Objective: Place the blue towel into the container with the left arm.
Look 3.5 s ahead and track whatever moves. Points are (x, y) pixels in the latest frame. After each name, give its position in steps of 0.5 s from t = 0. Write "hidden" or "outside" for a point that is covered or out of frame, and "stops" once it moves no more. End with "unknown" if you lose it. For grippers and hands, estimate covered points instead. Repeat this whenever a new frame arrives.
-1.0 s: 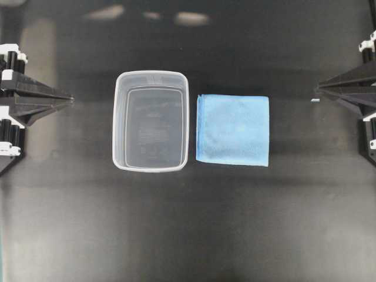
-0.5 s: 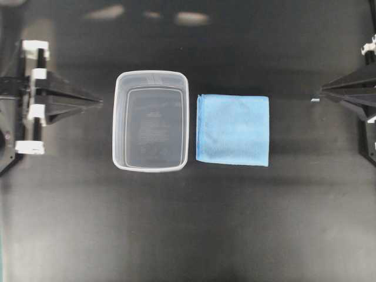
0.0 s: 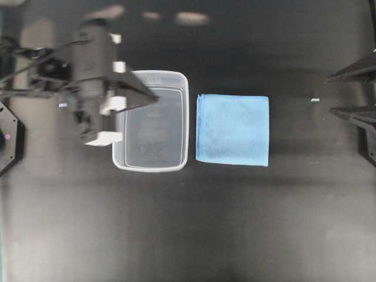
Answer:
blue towel: (233, 130) (233, 130) (233, 130) (233, 131) (236, 131) (242, 117) (187, 106) (153, 105)
robot's left gripper: (147, 95) (203, 94) (241, 110) (234, 124) (235, 131) (259, 107) (190, 95) (143, 98)
robot's right gripper: (342, 93) (356, 91) (359, 90) stops

